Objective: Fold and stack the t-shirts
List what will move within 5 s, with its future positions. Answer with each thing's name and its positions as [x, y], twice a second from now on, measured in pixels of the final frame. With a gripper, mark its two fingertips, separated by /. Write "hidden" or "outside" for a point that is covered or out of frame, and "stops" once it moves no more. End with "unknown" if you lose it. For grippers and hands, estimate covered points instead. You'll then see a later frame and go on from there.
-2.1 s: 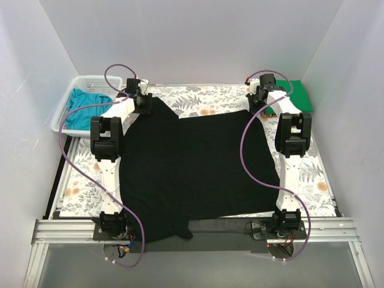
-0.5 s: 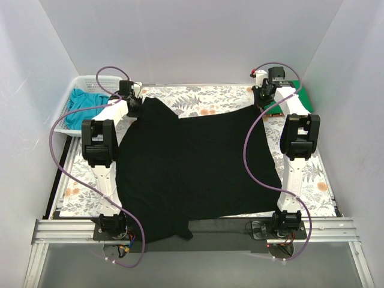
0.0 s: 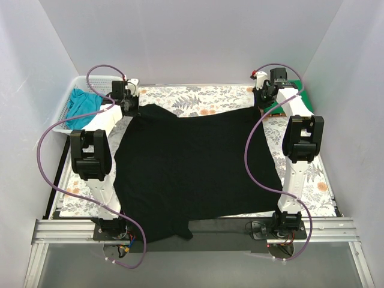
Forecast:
black t-shirt: [190, 168] [190, 167] [191, 170] [192, 175] [192, 178] [192, 179] [192, 180] [192, 181] [192, 181] [190, 177] [190, 166]
robot's left gripper: [137, 113]/[138, 113] [132, 110]/[134, 110] [131, 122]/[132, 122] [131, 134]/[132, 134] [131, 143]/[132, 143] [133, 157]/[134, 157] [134, 163]/[135, 163] [130, 162]/[137, 162] [131, 153]/[137, 153] [131, 150]/[137, 150] [132, 130]/[138, 129]
robot's right gripper: [255, 108]/[255, 108] [262, 105]/[262, 105] [263, 109]/[263, 109] [263, 118]/[263, 118] [264, 124]/[264, 124] [264, 129]/[264, 129] [265, 136]/[265, 136] [263, 144]/[269, 140] [258, 129]/[262, 126] [255, 138]/[258, 136] [251, 128]/[255, 126]

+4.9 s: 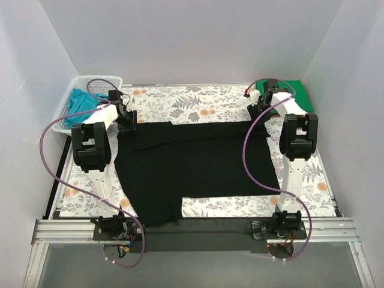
black t-shirt: [190, 166] [190, 166] [190, 166] [190, 166] [190, 166] [190, 166] [190, 166] [190, 166] [190, 166] [189, 150] [189, 148]
robot's left gripper: [132, 134]/[138, 134] [133, 118]/[139, 117] [133, 124]/[140, 123] [137, 123]/[138, 123] [143, 134]/[144, 134] [143, 172]/[144, 173] [142, 157]/[146, 160] [135, 145]/[142, 146] [138, 147]/[143, 147] [138, 127]/[145, 126] [136, 133]/[145, 137]
robot's right gripper: [254, 128]/[257, 126] [239, 121]/[243, 119] [241, 129]/[245, 127] [243, 128]/[247, 126] [251, 134]/[254, 132] [257, 135]/[261, 133] [260, 140]/[262, 138] [261, 140]/[265, 138] [251, 137]/[254, 135] [246, 120]/[252, 116] [252, 133]/[260, 124]

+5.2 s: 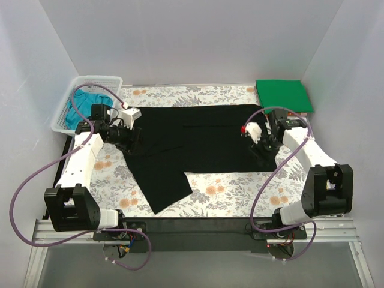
black t-shirt: [189, 148] [189, 148] [189, 148] [189, 148] [189, 148] [189, 148] [189, 148] [189, 149] [188, 151] [190, 145] [191, 138]
robot's left gripper: [136, 147]/[145, 152] [138, 156]/[146, 160] [138, 156]/[146, 160] [136, 158]/[145, 162] [135, 170]/[142, 174] [136, 174]/[141, 180] [136, 176]/[140, 180] [136, 177]/[137, 178] [133, 180]/[134, 181] [130, 158]/[131, 159] [133, 136]/[134, 136]
robot's right gripper: [259, 164]/[265, 155] [269, 174]/[273, 167] [272, 174]/[275, 168] [276, 170]/[276, 170] [275, 164]/[275, 164] [274, 164]/[274, 164] [274, 166]/[274, 166] [274, 167]/[274, 167] [278, 167]/[278, 167] [278, 147]/[278, 147] [274, 128]/[274, 128]

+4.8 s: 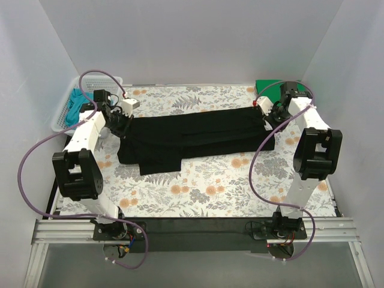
black t-shirt: [191, 139] [191, 137] [191, 136] [191, 136] [191, 136] [191, 136] [191, 136] [192, 141] [194, 147] stops
robot's left gripper: [132, 137]/[132, 138] [133, 135]/[134, 135] [133, 133]/[134, 133] [134, 134]/[135, 134] [129, 129]/[136, 130] [124, 152]/[133, 152] [127, 160]/[130, 160] [127, 165]/[128, 165] [125, 170]/[131, 171] [135, 179]/[140, 183] [142, 185]/[147, 191]
robot's right gripper: [275, 132]/[275, 132] [269, 127]/[269, 127] [268, 126]/[268, 126] [268, 125]/[268, 125] [265, 125]/[269, 120] [267, 139]/[272, 135] [268, 145]/[272, 142] [271, 147]/[271, 147] [273, 156]/[278, 153] [226, 151]/[228, 148] [194, 175]/[199, 170]

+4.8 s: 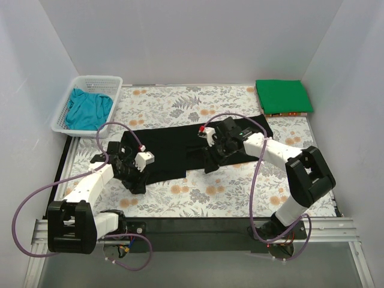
robot's left gripper: [140, 185]/[145, 192] [145, 182]/[150, 189] [147, 179]/[151, 183] [144, 180]/[150, 186] [147, 179]/[149, 181] [148, 179]/[149, 180] [144, 150]/[145, 150] [146, 135]/[147, 136] [146, 133]/[147, 134] [144, 146]/[145, 146] [142, 152]/[143, 153]
robot's right gripper: [205, 172]/[209, 167] [189, 177]/[195, 172] [182, 178]/[188, 174] [183, 178]/[183, 178] [182, 179]/[182, 179] [183, 177]/[183, 177] [178, 150]/[178, 150] [182, 140]/[182, 140] [182, 137]/[182, 137] [183, 146]/[183, 146] [180, 155]/[180, 155]

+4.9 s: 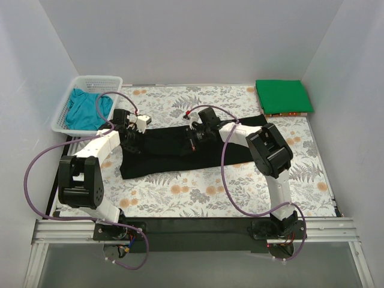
black t-shirt: [196, 147] [196, 147] [196, 147] [196, 145] [196, 143] [197, 144] [198, 146] [197, 147] [197, 148] [194, 157] [191, 153]
robot's left gripper: [143, 152]/[144, 152] [139, 153]/[145, 155] [148, 145]/[152, 145] [146, 145]/[151, 145] [142, 136]/[154, 137] [144, 154]/[161, 155] [146, 136]/[163, 138] [156, 110]/[172, 113] [150, 109]/[165, 110] [156, 120]/[171, 118] [160, 106]/[174, 105]
robot's right gripper: [180, 154]/[180, 154] [179, 155]/[184, 153] [175, 146]/[175, 146] [179, 144]/[183, 143] [229, 125]/[236, 120] [245, 149]/[251, 143] [234, 175]/[239, 163] [201, 174]/[205, 161] [212, 181]/[219, 171] [205, 196]/[209, 187] [199, 183]/[203, 173]

